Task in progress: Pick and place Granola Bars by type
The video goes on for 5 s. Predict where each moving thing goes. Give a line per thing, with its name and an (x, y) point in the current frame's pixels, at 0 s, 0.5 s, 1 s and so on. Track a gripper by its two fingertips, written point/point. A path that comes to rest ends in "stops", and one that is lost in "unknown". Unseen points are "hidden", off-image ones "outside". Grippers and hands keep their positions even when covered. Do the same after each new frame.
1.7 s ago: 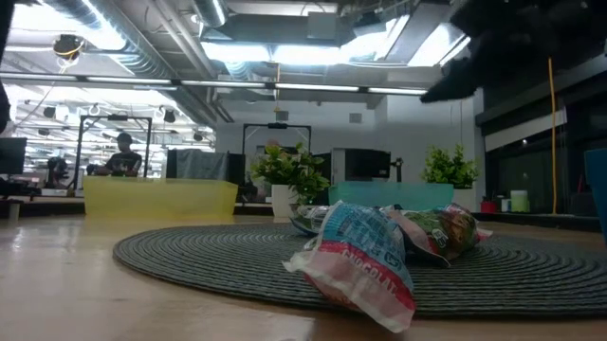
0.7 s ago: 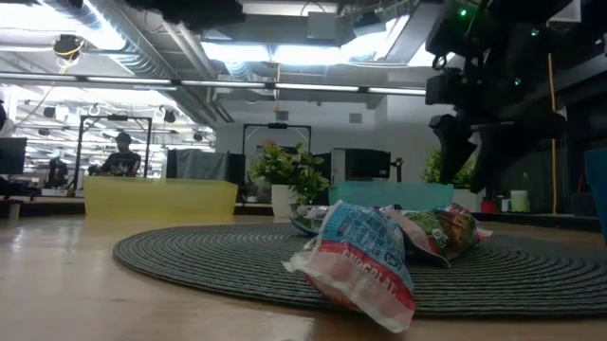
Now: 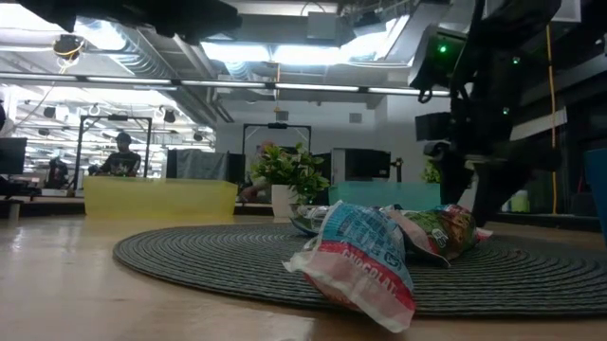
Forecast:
red and pink granola bar: hidden hidden (439, 192) (380, 118) (336, 62) (311, 39) (292, 37) (286, 36) (284, 37) (263, 42) (229, 50)
robot's left gripper: (242, 22)/(237, 15) (245, 29)/(240, 23) (245, 30)/(239, 24) (253, 71)/(250, 70) (267, 64)/(265, 63) (275, 16)/(274, 12) (293, 17)/(293, 15) (309, 15)/(312, 13) (310, 14)/(311, 14) (303, 24)/(304, 25) (257, 14)/(258, 15)
robot's right gripper: (472, 226)/(444, 215) (463, 223)/(451, 219) (447, 200)/(442, 199) (379, 122)/(376, 123) (332, 70)/(329, 73) (309, 48)/(306, 52) (286, 43)/(283, 46) (286, 45)/(283, 48) (286, 45)/(283, 48) (301, 35)/(292, 47) (339, 17)/(329, 27)

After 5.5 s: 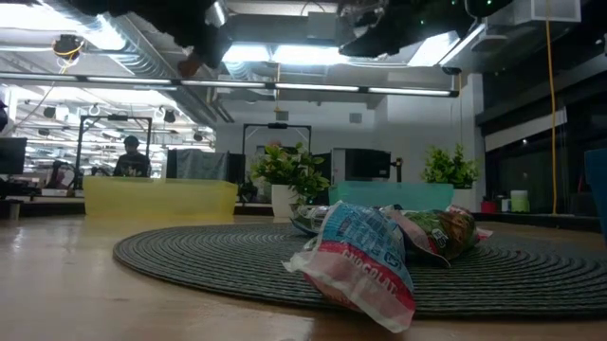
red and pink granola bar: (194, 59) (178, 78) (162, 97) (155, 125) (153, 143) hidden hidden hidden hidden hidden hidden
robot's left gripper: (224, 50)/(226, 51) (213, 57)/(215, 58) (193, 87)/(195, 88) (184, 125)/(186, 125) (181, 147)/(185, 148) (182, 143)/(190, 148) (218, 111)/(228, 110) (241, 62)/(249, 57) (242, 57)/(250, 50) (240, 86)/(249, 82) (244, 78)/(254, 73)
robot's right gripper: (344, 49)/(339, 53) (343, 52)/(343, 57) (339, 39)/(344, 43) (342, 40)/(348, 46) (342, 43)/(348, 48) (346, 78)/(344, 81) (394, 82)/(367, 95) (406, 147)/(371, 141) (428, 220)/(380, 205) (422, 226)/(373, 211) (410, 222)/(389, 216)

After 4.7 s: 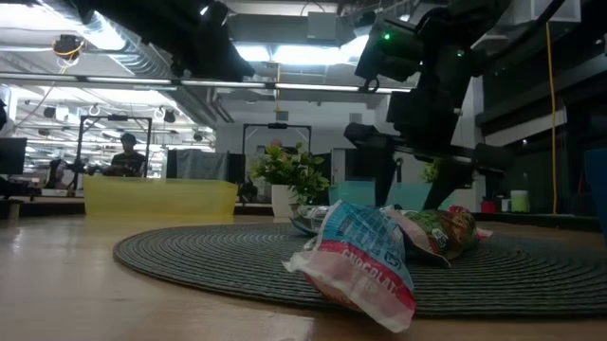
orange and silver granola bar: hidden (402, 209) (363, 168) (337, 85) hidden hidden hidden (373, 25) (382, 82) (429, 105) (521, 86)
robot's left gripper: (243, 80)/(253, 75) (245, 77)/(254, 72) (245, 76)/(255, 71) (244, 79)/(253, 74) (244, 77)/(253, 72) (242, 77)/(252, 73) (242, 77)/(251, 73) (241, 78)/(251, 74) (241, 78)/(251, 74) (240, 89)/(251, 88) (241, 89)/(251, 88)
robot's right gripper: (418, 225)/(378, 212) (403, 220)/(395, 218) (343, 171)/(343, 171) (335, 71)/(334, 72) outside outside outside (371, 26)/(371, 27) (376, 102)/(376, 102) (424, 137)/(424, 137) (521, 123)/(520, 123)

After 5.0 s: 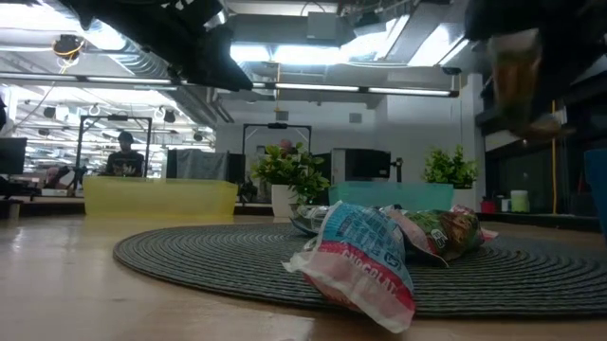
green and pink granola bar: (439, 233) (439, 233) (439, 233) (439, 233) (439, 233) (439, 233) (437, 232) (431, 230) (420, 224) (402, 157) (366, 68)
blue chocolate chip granola bar: (357, 262) (357, 262) (357, 262) (357, 262) (357, 262) (357, 262) (353, 262) (345, 261) (340, 262) stops
silver foil granola bar: (321, 220) (321, 220) (321, 220) (321, 220) (321, 220) (321, 220) (320, 220) (317, 220) (311, 220) (305, 219) (305, 219)
robot's left gripper: (241, 89)/(251, 88) (244, 82)/(255, 80) (249, 73)/(260, 70) (251, 68)/(262, 65) (251, 68)/(262, 65) (251, 68)/(262, 65) (253, 68)/(263, 64) (253, 68)/(263, 64) (254, 68)/(264, 64) (254, 68)/(264, 64) (268, 56)/(273, 49)
robot's right gripper: (521, 123)/(520, 123) outside outside outside outside (529, 82)/(491, 93) (493, 161)/(435, 168) (501, 237)/(437, 234) (449, 228)/(435, 227) (420, 162)/(415, 163) (386, 84)/(385, 86)

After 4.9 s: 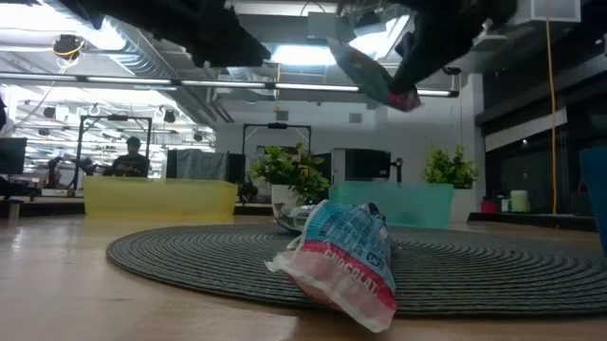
green and pink granola bar: (373, 76) (338, 36) (323, 13) (303, 13) (301, 15) (301, 15) (290, 33) (235, 37) (213, 49) (212, 84) (214, 123)
robot's left gripper: (263, 64)/(270, 58) (275, 13)/(275, 6) outside outside outside outside outside (240, 13)/(241, 13) (221, 34)/(222, 34) (221, 49)/(222, 49) (222, 119)/(223, 119)
robot's right gripper: (392, 92)/(390, 93) (352, 54)/(351, 56) (326, 20)/(326, 23) (309, 27)/(308, 30) (307, 31)/(306, 35) (313, 23)/(310, 30) outside/(336, 9) (357, 5)/(347, 21) (354, 3)/(343, 17) (349, 6)/(339, 20) (352, 11)/(341, 24)

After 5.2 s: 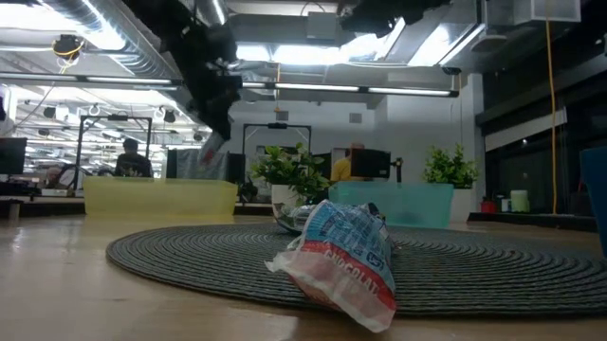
green and pink granola bar: (215, 139) (204, 159) (195, 177) (193, 184) hidden hidden hidden hidden hidden hidden hidden
robot's left gripper: (226, 138)/(227, 138) (225, 173)/(225, 173) (221, 183)/(223, 183) (209, 178)/(216, 180) (201, 134)/(207, 137) (225, 76)/(229, 74) (236, 9)/outside outside outside outside outside
robot's right gripper: (354, 15)/(343, 27) (357, 19)/(345, 32) (358, 20)/(346, 32) (358, 21)/(346, 33) (364, 43)/(351, 54) (384, 37)/(361, 47) (415, 23)/(379, 38) (366, 104)/(344, 115) (342, 152)/(346, 165) (361, 195)/(364, 203) (350, 192)/(354, 200)

